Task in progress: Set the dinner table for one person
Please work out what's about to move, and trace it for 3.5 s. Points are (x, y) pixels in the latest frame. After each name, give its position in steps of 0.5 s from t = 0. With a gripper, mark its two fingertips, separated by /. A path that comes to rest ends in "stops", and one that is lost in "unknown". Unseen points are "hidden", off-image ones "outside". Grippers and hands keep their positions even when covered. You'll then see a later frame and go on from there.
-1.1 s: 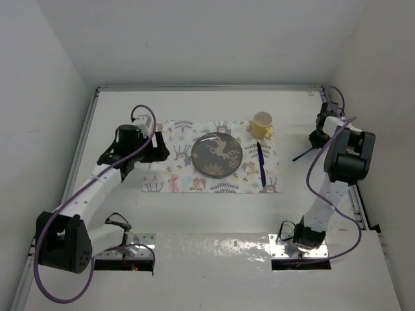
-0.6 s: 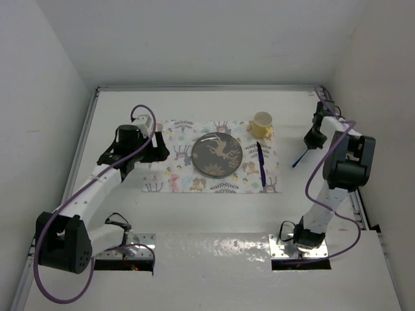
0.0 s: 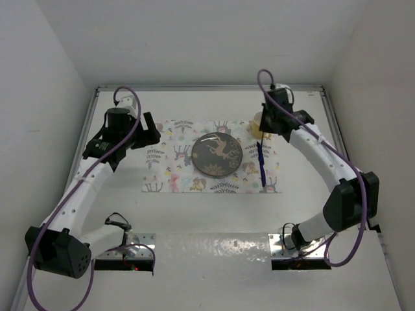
blue fork: (262, 139) (197, 151) (178, 159) (175, 160) stops
robot's left gripper: (140, 138)/(160, 135) (126, 149)/(151, 143) (121, 155)/(146, 148) (119, 157)/(144, 150) (118, 157)/(144, 151) (113, 152)/(140, 148) (107, 153)/(135, 148) (106, 156)/(134, 150)
robot's right gripper: (265, 126)/(266, 126) (196, 140)/(196, 140) (179, 151)/(179, 151) (172, 155)/(177, 155) (179, 142)/(195, 140) (265, 133)/(292, 134) (296, 160)/(324, 165) (302, 167)/(331, 173)

